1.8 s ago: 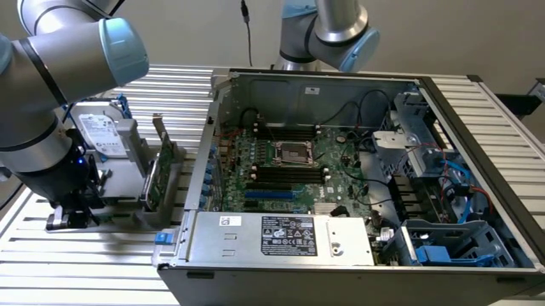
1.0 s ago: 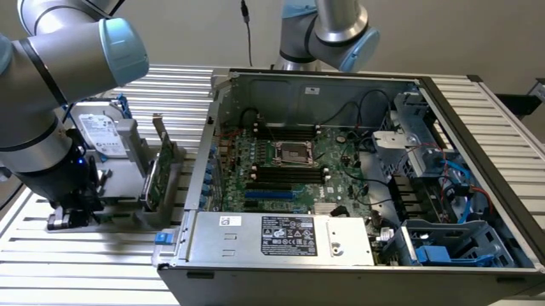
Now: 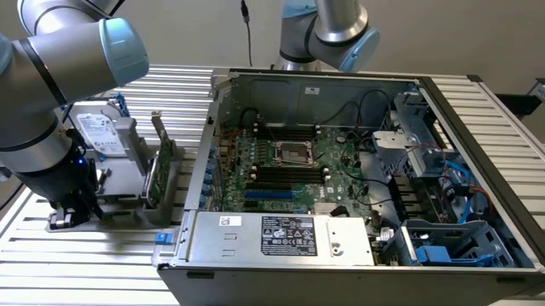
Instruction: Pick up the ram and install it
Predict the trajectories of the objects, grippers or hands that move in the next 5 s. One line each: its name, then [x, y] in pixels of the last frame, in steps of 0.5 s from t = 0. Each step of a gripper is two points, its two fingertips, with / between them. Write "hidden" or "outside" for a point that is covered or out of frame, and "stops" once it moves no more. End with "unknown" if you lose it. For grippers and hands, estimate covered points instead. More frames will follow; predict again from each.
green RAM stick: [93, 218] [92, 217] [91, 215] [90, 214] [88, 210] [85, 204] [83, 198] [81, 192] [80, 187] [85, 181] [92, 175]
gripper: [95, 216]/[94, 219] [95, 216]/[94, 218] [94, 215]/[94, 217] [92, 212]/[92, 214] [90, 207]/[90, 209] [89, 201]/[88, 203] [88, 196]/[87, 198] [87, 190]/[86, 193] [87, 186]/[86, 188] [87, 182]/[86, 185] [97, 175]/[96, 178]

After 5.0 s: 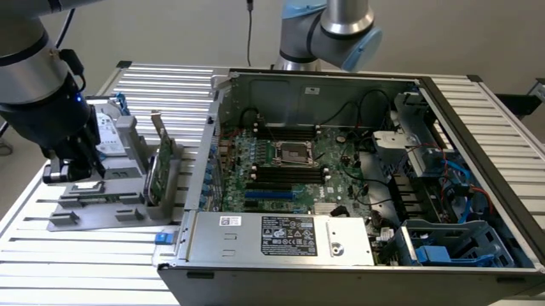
green RAM stick: [92, 175] [102, 168] [112, 162] [122, 155] [131, 148] [137, 144] [150, 140] [164, 138] [180, 137] [196, 137] [213, 137]
gripper: [97, 175]/[96, 178] [107, 167]/[106, 169] [119, 160]/[118, 162] [131, 154]/[131, 157] [137, 148]/[136, 150] [143, 142]/[142, 144] [154, 137]/[154, 140] [170, 136]/[170, 138] [186, 135]/[186, 138] [202, 135]/[202, 137] [218, 135]/[219, 137]

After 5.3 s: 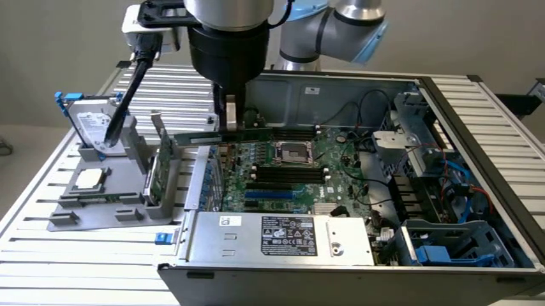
green RAM stick: [224, 137] [239, 138] [255, 138] [270, 139] [281, 139] [284, 137] [287, 135] [290, 133] [291, 131] [291, 128] [291, 126]
gripper: [228, 135]/[228, 137] [244, 135]/[244, 138] [260, 135]/[260, 138] [277, 136]/[278, 138] [287, 139]/[288, 141] [292, 140]/[293, 143] [293, 135]/[293, 137] [293, 130]/[294, 132] [295, 129]/[295, 131] [295, 128]/[295, 129] [294, 122]/[295, 124]

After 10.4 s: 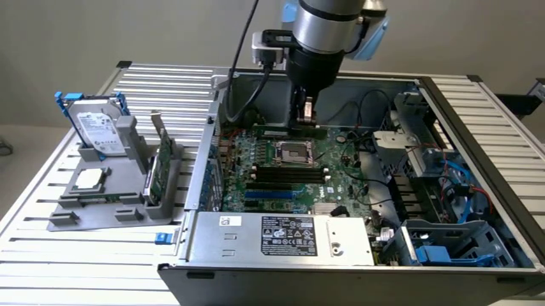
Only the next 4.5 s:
green RAM stick: [290, 133] [288, 138] [292, 144] [298, 150] [295, 153] [293, 156] [290, 159] [288, 162] [290, 164] [291, 166]
gripper: [293, 131]/[293, 133] [291, 136]/[291, 138] [292, 145]/[292, 146] [302, 150]/[302, 151] [304, 153]/[304, 155] [301, 155]/[301, 157] [292, 157]/[292, 158] [292, 160]/[292, 162] [292, 163]/[292, 164] [295, 165]/[295, 167]

